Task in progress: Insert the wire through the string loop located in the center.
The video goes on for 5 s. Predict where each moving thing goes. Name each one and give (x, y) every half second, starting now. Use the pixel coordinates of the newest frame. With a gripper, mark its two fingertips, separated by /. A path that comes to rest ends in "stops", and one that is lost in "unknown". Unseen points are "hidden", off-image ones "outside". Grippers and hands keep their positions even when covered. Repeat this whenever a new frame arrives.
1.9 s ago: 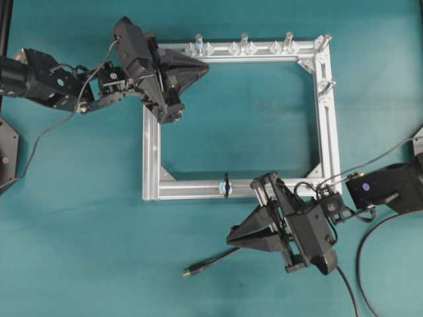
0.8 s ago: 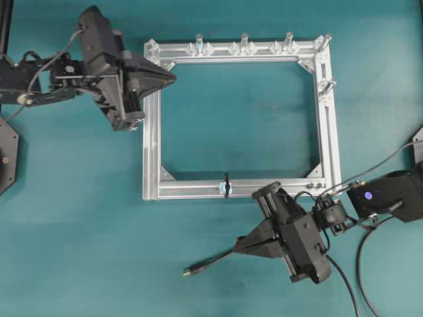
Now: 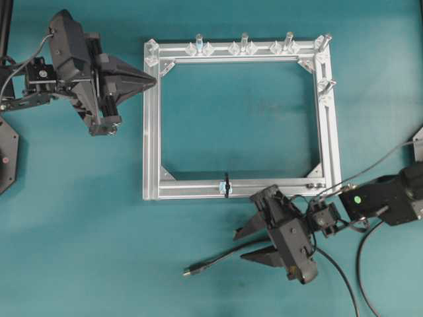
black USB wire: (319, 251) (319, 251) (319, 251) (319, 250) (319, 250) (321, 250) (334, 244) (354, 241) (365, 237) (365, 224) (365, 223)
robot's left gripper: (152, 79)/(153, 84) (152, 83)/(153, 87) (151, 87)/(152, 91) (150, 88)/(151, 92) (150, 90)/(151, 94) (151, 96)/(152, 100) stops
robot's right gripper: (245, 265)/(234, 242) (233, 270)/(223, 246) (230, 271)/(220, 247) (229, 272)/(222, 254) (227, 264)/(225, 259) (227, 265)/(225, 260) (244, 257)/(242, 251) (270, 241)/(269, 236) (290, 221)/(288, 216) (293, 180)/(293, 175) (293, 180)/(293, 174)

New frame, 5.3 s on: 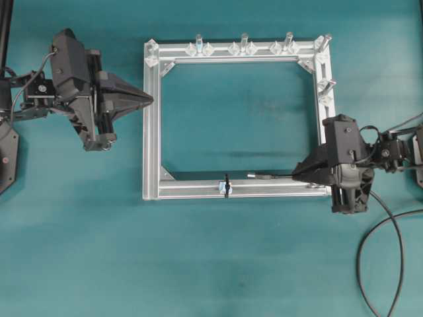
black USB wire: (365, 223) (364, 223) (358, 224) (349, 223) (339, 221) (333, 218) (327, 215) stops
robot's left gripper: (150, 97)/(151, 102) (149, 98)/(150, 103) (147, 100)/(148, 104) (147, 99)/(148, 104) (147, 100)/(148, 104) (147, 110)/(148, 115) (146, 116)/(147, 120) (160, 115)/(164, 148) (169, 121)/(171, 165) (201, 138)/(200, 183) (205, 152)/(202, 196)
robot's right gripper: (293, 180)/(293, 174) (292, 180)/(292, 174) (285, 182)/(284, 177) (267, 190)/(267, 184) (246, 193)/(246, 188) (234, 182)/(234, 177) (225, 183)/(226, 178) stops

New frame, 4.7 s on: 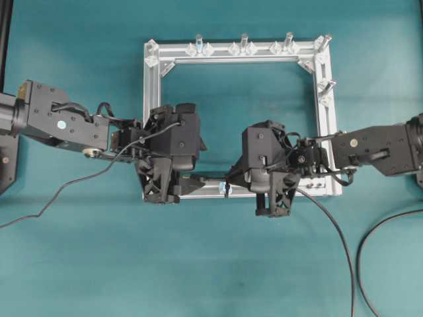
black USB wire: (327, 215) (327, 215) (327, 215) (327, 214) (327, 214) (327, 215) (327, 215) (321, 216) (315, 218) (305, 218) (284, 218)
robot's left gripper: (206, 144)/(204, 189) (206, 154)/(203, 198) (210, 155)/(208, 196) (209, 171)/(208, 180) (209, 171)/(208, 180) (209, 171)/(208, 180) (209, 170)/(208, 180) (209, 170)/(208, 180) (207, 178)/(206, 187) (183, 178)/(182, 187) (154, 175)/(154, 185)
robot's right gripper: (225, 183)/(226, 178) (225, 183)/(226, 178) (225, 183)/(226, 178) (225, 183)/(226, 177) (225, 182)/(226, 177) (225, 183)/(226, 178) (233, 203)/(235, 168) (236, 200)/(238, 165) (268, 195)/(268, 159) (285, 192)/(284, 156) (288, 192)/(287, 155)

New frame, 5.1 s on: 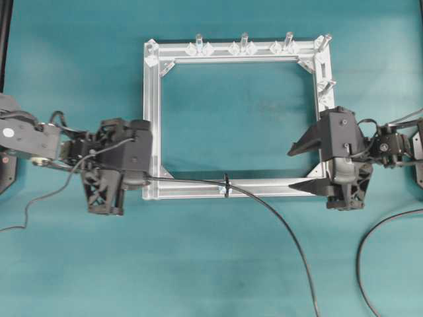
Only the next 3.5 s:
black USB wire: (281, 218) (261, 211) (255, 209) stops
robot's left gripper: (149, 175)/(148, 185) (122, 173)/(122, 182) (110, 173)/(110, 182) (116, 185)/(116, 194) (118, 182)/(117, 198) (120, 171)/(117, 210) (114, 163)/(109, 205) (120, 141)/(114, 187)

